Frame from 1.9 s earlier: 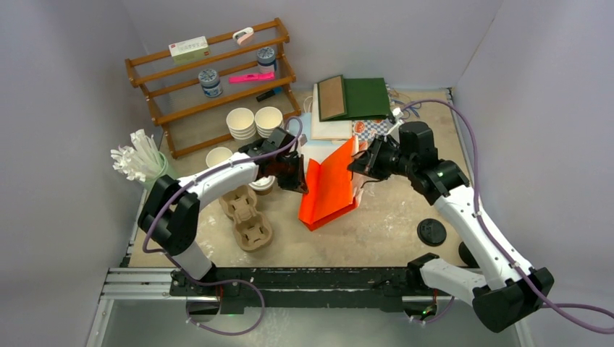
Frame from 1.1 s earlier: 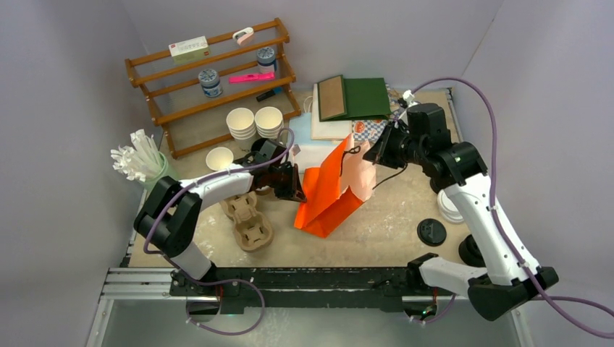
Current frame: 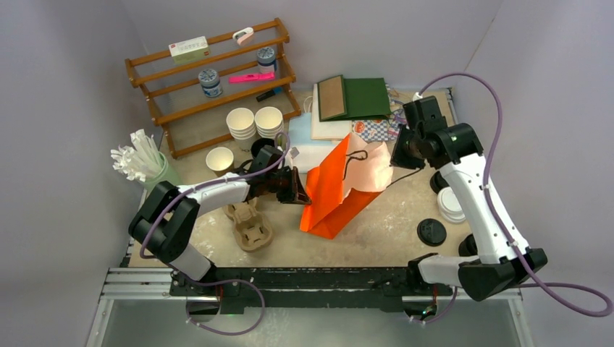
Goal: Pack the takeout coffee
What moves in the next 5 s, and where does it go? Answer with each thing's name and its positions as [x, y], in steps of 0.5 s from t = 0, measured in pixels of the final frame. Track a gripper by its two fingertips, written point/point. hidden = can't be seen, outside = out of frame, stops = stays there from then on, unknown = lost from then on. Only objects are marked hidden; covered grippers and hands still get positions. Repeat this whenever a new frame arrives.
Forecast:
orange paper bag: [344, 185] [342, 187] [341, 189] [340, 191] [339, 192] [337, 193] [336, 194] [337, 192] [346, 183] [354, 173] [361, 178]
right gripper: [390, 162]/[393, 166] [367, 154]/[370, 158] [363, 157]/[367, 161] [359, 159]/[363, 163] [354, 160]/[361, 164] [350, 159]/[360, 165] [346, 158]/[358, 166] [349, 162]/[356, 167] [350, 157]/[353, 160] [355, 147]/[358, 150] [366, 146]/[370, 149]

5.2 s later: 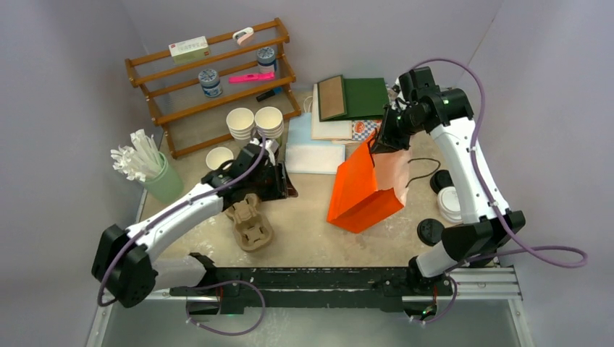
orange paper bag: [368, 184] [352, 184] stops
left gripper: [296, 197]/[296, 191] [239, 210]/[259, 199] [239, 211]/[259, 201] [240, 212]/[259, 202] [241, 213]/[259, 204] [241, 215]/[259, 205] [242, 216]/[260, 207] [242, 217]/[260, 208] stops
right gripper: [371, 150]/[375, 152] [346, 141]/[366, 148] [341, 144]/[361, 151] [337, 148]/[356, 154] [333, 151]/[351, 157] [328, 155]/[346, 160] [324, 158]/[341, 163] [320, 162]/[336, 166] [316, 165]/[331, 169] [311, 168]/[326, 172] [307, 172]/[321, 175]

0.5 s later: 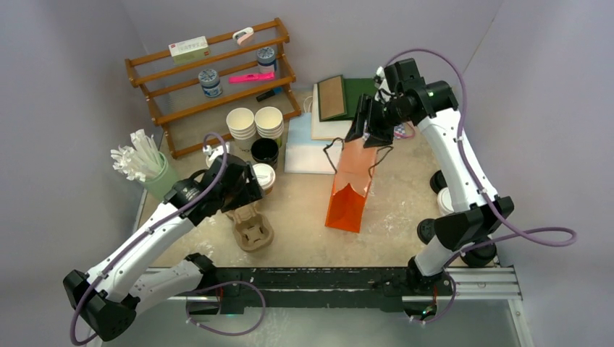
left gripper: [239, 210]/[259, 199] [239, 211]/[259, 201] [240, 212]/[259, 202] [241, 213]/[259, 204] [241, 215]/[259, 205] [242, 216]/[260, 207] [242, 217]/[260, 208] [243, 218]/[260, 210] stops
right gripper: [345, 141]/[366, 148] [341, 144]/[361, 151] [337, 148]/[356, 154] [333, 151]/[351, 157] [328, 155]/[346, 160] [324, 158]/[341, 163] [320, 162]/[336, 166] [315, 165]/[331, 169] [311, 168]/[326, 172] [307, 172]/[321, 175] [303, 175]/[316, 178]

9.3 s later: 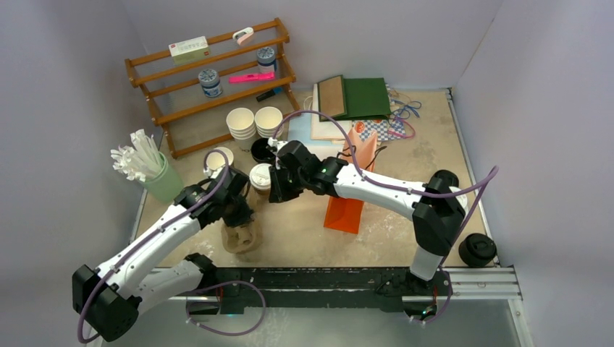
left gripper: [241, 224]/[251, 220] [240, 228]/[249, 223] [243, 234]/[251, 228] [245, 235]/[252, 230] [246, 236]/[253, 230] [240, 236]/[252, 227] [231, 236]/[249, 223] [225, 233]/[248, 220] [227, 221]/[248, 213] [227, 217]/[246, 210] [225, 215]/[243, 209]
right gripper: [270, 201]/[278, 201] [259, 216]/[270, 214] [256, 225]/[267, 221] [251, 224]/[263, 219] [248, 219]/[259, 215] [248, 217]/[258, 213] [249, 216]/[259, 213] stops

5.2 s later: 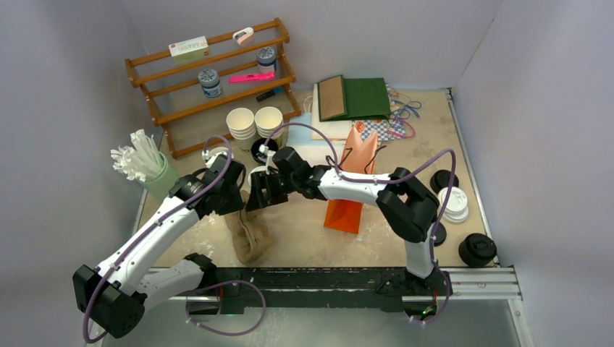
single cardboard cup carrier: [244, 226] [243, 226] [243, 226] [243, 226] [243, 226] [243, 226] [241, 226] [239, 226] [221, 219] [205, 212] [204, 209]
left gripper: [224, 215]/[242, 208] [222, 216]/[238, 208] [222, 217]/[237, 209] [222, 216]/[238, 209] [223, 215]/[239, 209] [224, 215]/[240, 208] [226, 216]/[237, 211] [226, 217]/[235, 213] [209, 207]/[216, 204] [195, 201]/[202, 199] [194, 199]/[201, 197]

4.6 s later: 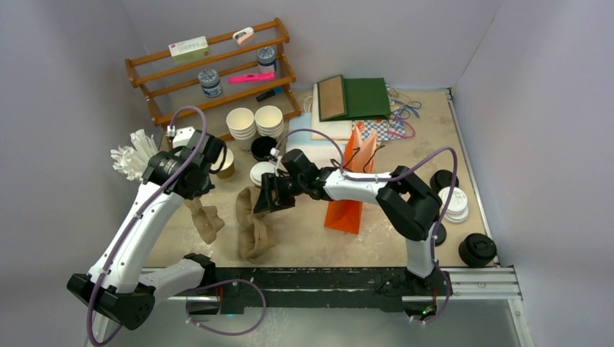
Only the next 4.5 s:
orange paper bag: [350, 181] [354, 183] [345, 192] [345, 192] [345, 192] [342, 191] stops
single cardboard cup carrier: [201, 211] [204, 208] [206, 206] [206, 206] [196, 201] [195, 200] [217, 199] [243, 203] [286, 229] [299, 229]
stack of cardboard cup carriers: [254, 224] [254, 224] [254, 224] [263, 222] [239, 222] [240, 218] stops
left gripper: [192, 200]/[199, 198] [195, 198]/[201, 197] [197, 197]/[203, 195] [197, 197]/[203, 196] [186, 197]/[193, 195] [184, 194]/[191, 192] [204, 189]/[211, 186] [239, 189]/[247, 186] [284, 214]/[292, 213] [290, 220]/[302, 217]
right gripper: [254, 213]/[266, 211] [249, 210]/[267, 206] [251, 231]/[267, 222] [271, 226]/[279, 222] [247, 223]/[256, 220] [228, 212]/[245, 208] [229, 179]/[251, 181] [264, 136]/[285, 147] [313, 158]/[333, 173] [339, 164]/[356, 180]

